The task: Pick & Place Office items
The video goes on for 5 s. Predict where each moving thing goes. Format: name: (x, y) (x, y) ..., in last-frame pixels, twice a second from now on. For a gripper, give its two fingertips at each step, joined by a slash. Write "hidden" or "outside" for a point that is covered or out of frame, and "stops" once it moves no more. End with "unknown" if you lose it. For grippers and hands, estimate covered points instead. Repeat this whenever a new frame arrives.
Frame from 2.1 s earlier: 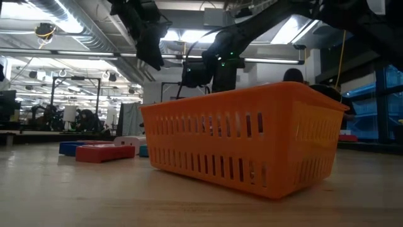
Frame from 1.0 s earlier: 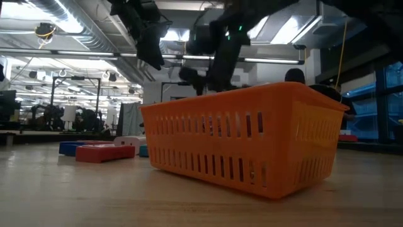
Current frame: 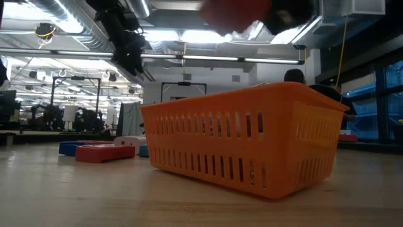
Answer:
orange plastic basket: (242, 139) (233, 117) (219, 122) (211, 133) (209, 136) stops
red box: (234, 13) hidden (269, 79) (230, 34) (211, 44) (194, 86) (190, 95) stops
robot's left gripper: (137, 75)/(143, 73) (141, 75)/(147, 72) (144, 74)/(149, 71) (145, 74)/(150, 70) (146, 73)/(151, 70) (146, 73)/(151, 69) (151, 70)/(154, 63) (140, 107)/(138, 100) (145, 107)/(123, 104) (164, 92)/(133, 98) (149, 132)/(118, 135)
robot's right gripper: (206, 10)/(233, 37) (248, 105)/(280, 123) (241, 105)/(277, 125) (196, 23)/(223, 45) (176, 54)/(215, 79) (163, 50)/(228, 89) (133, 27)/(165, 59) (175, 37)/(197, 57) (208, 38)/(224, 52) (213, 44)/(226, 58) (213, 45)/(225, 57)

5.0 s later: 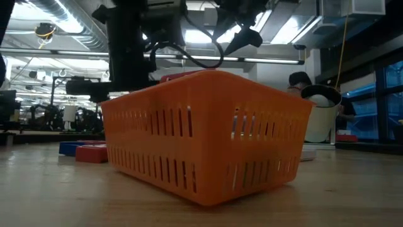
pale pink box: hidden hidden hidden hidden hidden (217, 13) (218, 28) (254, 8) (268, 31) (267, 57) (260, 82)
robot's left gripper: (148, 133)/(118, 137) (145, 138)/(112, 140) (142, 155)/(108, 156) (138, 155)/(115, 156) (191, 96)/(175, 98) outside (210, 34)/(190, 15) (264, 28)/(239, 1) (301, 37)/(277, 7) (262, 104)/(233, 84) (259, 127)/(221, 108)
robot's right gripper: (213, 45)/(225, 57) (211, 45)/(223, 56) (207, 41)/(219, 53) (206, 41)/(218, 53) (232, 44)/(245, 49) (265, 66)/(279, 68) (266, 70)/(279, 72) stops

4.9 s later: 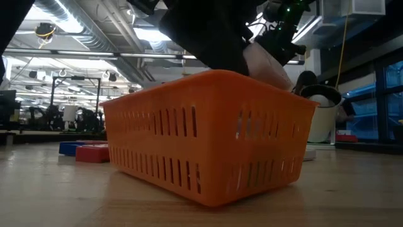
pale pink box: (263, 74) (253, 102) stops
robot's left gripper: (263, 107)/(233, 88) (258, 121)/(215, 98) (275, 77)/(236, 46) (268, 54)/(269, 47) (209, 51)/(212, 49) (180, 64)/(185, 61) (178, 70)/(183, 66) (187, 73)/(192, 69) stops
robot's right gripper: (265, 70)/(278, 72) (265, 70)/(278, 72) (263, 69)/(276, 72) (256, 52)/(267, 56) (252, 49)/(262, 54) (266, 62)/(270, 71) (299, 108)/(290, 111) (307, 134)/(279, 130) (316, 139)/(280, 133) (320, 170)/(286, 162) (319, 155)/(295, 160)

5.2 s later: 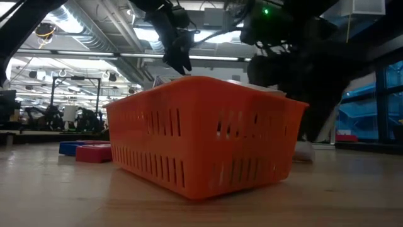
robot's left gripper: (185, 75)/(190, 71) (184, 75)/(189, 71) (185, 75)/(189, 70) (185, 75)/(189, 70) (184, 75)/(188, 70) (184, 75)/(188, 70) (178, 89)/(181, 85) (185, 73)/(190, 70) (179, 73)/(184, 69) stops
robot's right gripper: (309, 146)/(292, 154) (272, 139)/(285, 152) (278, 148)/(308, 157) (291, 164)/(323, 170) (282, 165)/(310, 169) (287, 168)/(308, 169) (290, 167)/(305, 167) (280, 149)/(293, 150) (309, 116)/(321, 117) outside outside

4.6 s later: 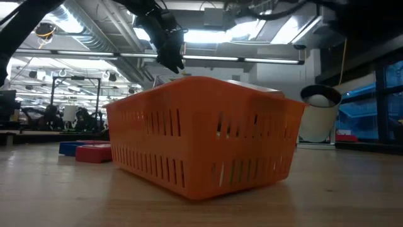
robot's left gripper: (178, 73)/(183, 69) (179, 72)/(184, 68) (179, 72)/(184, 68) (180, 72)/(184, 68) (171, 69)/(172, 66) (169, 69)/(171, 66) (160, 81)/(157, 71) (180, 98)/(164, 89) (172, 140)/(156, 139) (167, 153)/(146, 154) (163, 164)/(149, 168)
robot's right gripper: outside outside outside outside (296, 125)/(319, 123) (270, 97)/(287, 101) (273, 51)/(287, 60) (288, 50)/(300, 59) (284, 47)/(297, 58) stops

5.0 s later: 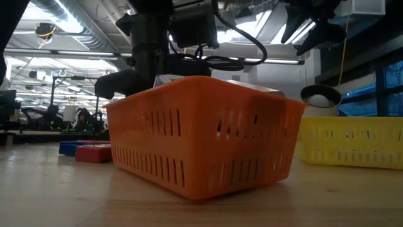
teal box: hidden hidden hidden (253, 82) (273, 101) (298, 125) (322, 148) (327, 153) stops
robot's left gripper: (163, 164)/(149, 168) (164, 162)/(155, 164) (196, 135)/(194, 136) (238, 102)/(239, 99) (281, 77)/(283, 71) (328, 107)/(334, 102) (317, 100)/(325, 90) (208, 106)/(199, 96) (136, 111)/(112, 107) (112, 137)/(84, 138) (108, 145)/(80, 146)
robot's right gripper: (283, 47)/(297, 58) (282, 46)/(296, 58) (279, 46)/(293, 57) outside/(290, 6) outside outside outside outside outside/(326, 1) (302, 2)/(317, 7) (302, 3)/(316, 8)

